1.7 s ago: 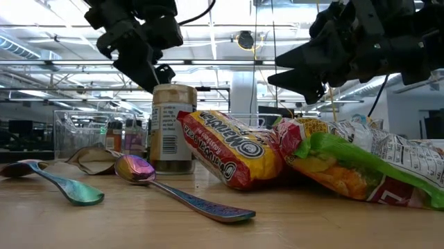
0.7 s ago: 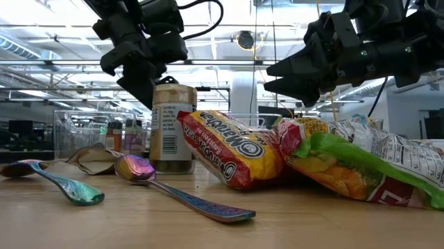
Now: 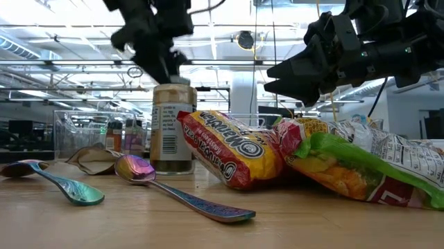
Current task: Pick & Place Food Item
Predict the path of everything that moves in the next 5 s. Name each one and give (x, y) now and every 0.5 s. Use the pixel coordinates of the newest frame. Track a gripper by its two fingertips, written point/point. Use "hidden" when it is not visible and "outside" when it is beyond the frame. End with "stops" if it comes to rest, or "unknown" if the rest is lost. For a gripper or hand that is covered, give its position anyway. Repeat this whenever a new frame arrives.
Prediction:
green spice jar: (176, 104) (158, 68) (137, 82) (117, 108) (100, 130) (99, 136) (101, 140) stops
robot's left gripper: (180, 91)/(171, 89) (161, 60)/(155, 55) (117, 45)/(118, 43) (103, 77)/(111, 78) (97, 109)/(107, 111) (96, 118)/(108, 119) (95, 122)/(108, 123) (98, 130)/(110, 131) (95, 129)/(108, 130) (96, 128)/(109, 129) (91, 127)/(114, 129)

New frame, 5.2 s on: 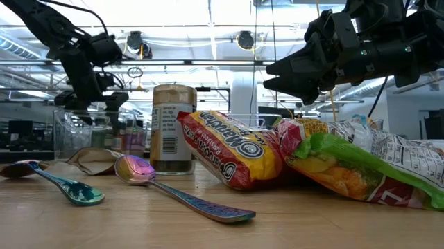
metal spoon: hidden hidden hidden hidden hidden hidden hidden hidden (254, 77) (256, 29) (252, 15)
robot's left gripper: (94, 124)/(118, 125) (115, 97)/(133, 89) (150, 75)/(153, 55) (186, 60)/(178, 44) (183, 45)/(167, 25) (188, 47)/(179, 33) (189, 53)/(183, 42) (189, 57)/(185, 48) (189, 58)/(185, 50) (188, 60)/(188, 53) (189, 58)/(190, 49)
robot's right gripper: (264, 70)/(263, 83) (264, 70)/(262, 83) (259, 64)/(260, 76) (250, 41)/(250, 58) (244, 92)/(254, 98) (261, 153)/(270, 151) (266, 166)/(272, 164) (263, 160)/(264, 160) (248, 78)/(248, 79) (261, 26)/(262, 27) (253, 17)/(254, 17)

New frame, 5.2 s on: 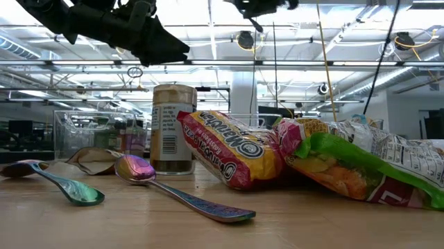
metal spoon: (247, 16) (241, 44) (235, 74) (229, 102) hidden hidden hidden hidden hidden hidden hidden
robot's left gripper: (188, 58)/(190, 50) (187, 62)/(189, 54) (163, 49)/(162, 40) (152, 47)/(150, 38) stops
robot's right gripper: (246, 16)/(247, 16) (235, 29)/(236, 29) (237, 79)/(238, 79) (236, 103)/(237, 103) (240, 130)/(241, 130) (240, 138)/(241, 138) (240, 139)/(241, 139) (239, 139)/(241, 140) (240, 140)/(241, 140) (241, 145)/(242, 145) (240, 144)/(244, 145)

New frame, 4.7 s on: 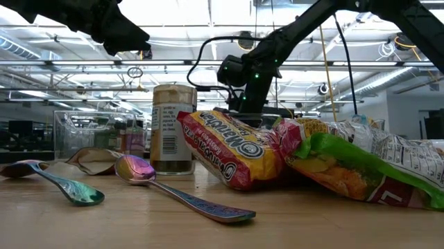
robot's left gripper: (152, 48)/(150, 39) (152, 48)/(150, 39) (152, 48)/(151, 39) (153, 57)/(151, 51) (152, 65)/(151, 59) (154, 62)/(154, 59) (155, 62)/(154, 59) (155, 62)/(153, 58) (153, 70)/(151, 64) (148, 68)/(140, 55) (144, 63)/(136, 49)
robot's right gripper: (242, 145)/(242, 145) (239, 144)/(244, 145) (223, 100)/(228, 102) (205, 75)/(210, 77) (196, 77)/(198, 77) (211, 70)/(216, 67) (266, 50)/(276, 52) (269, 80)/(278, 85) (252, 98)/(255, 107) (286, 101)/(282, 118) (306, 130)/(300, 143)

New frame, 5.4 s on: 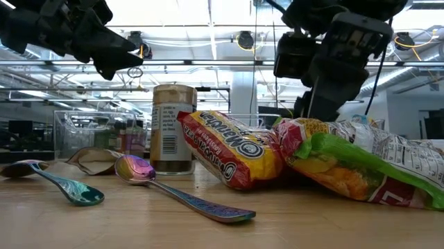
green-edged ramen packet: (365, 163) (371, 165) (367, 163) (289, 98) (257, 68) (253, 63) (247, 59) (241, 56) (247, 54) (251, 50) (251, 47)
red and yellow ramen packet: (234, 149) (233, 149) (229, 149) (225, 148) stops
robot's left gripper: (144, 62)/(136, 48) (144, 63)/(136, 48) (144, 41)/(133, 24) (153, 29)/(144, 12) (186, 27)/(180, 16) (192, 27)/(191, 21) (202, 22)/(202, 16) (231, 25)/(232, 16) (241, 25)/(246, 17) (236, 21)/(241, 15) (242, 13)/(239, 2)
robot's right gripper: (305, 120)/(299, 135) (303, 139)/(299, 149) (294, 133)/(294, 133) (272, 45)/(272, 45) (260, 14)/(260, 14) (261, 30)/(261, 30) (252, 27)/(252, 27) (245, 19)/(245, 19) (245, 10)/(245, 10) (246, 10)/(246, 10) (248, 1)/(248, 1)

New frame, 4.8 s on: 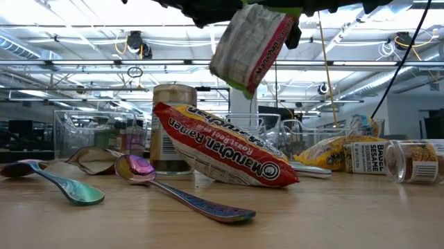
green-edged ramen packet: (253, 48) (250, 47) (252, 46) (262, 42) (256, 48) (252, 52) (253, 49) (250, 47) (250, 48) (248, 46) (248, 45)
robot's left gripper: (242, 16)/(242, 6) (242, 13)/(239, 4) (242, 6)/(242, 6) (242, 9)/(242, 9) (242, 12)/(242, 12) (243, 13)/(243, 13) (244, 10)/(244, 10) (243, 12)/(243, 12) (243, 12)/(243, 12) (244, 10)/(244, 8) (233, 10)/(236, 2)
robot's right gripper: (247, 4)/(247, 4) (248, 1)/(248, 1) outside outside outside/(257, 14) (261, 7)/(261, 24) (257, 17)/(257, 31) (255, 17)/(255, 21) (255, 19)/(255, 19) stops

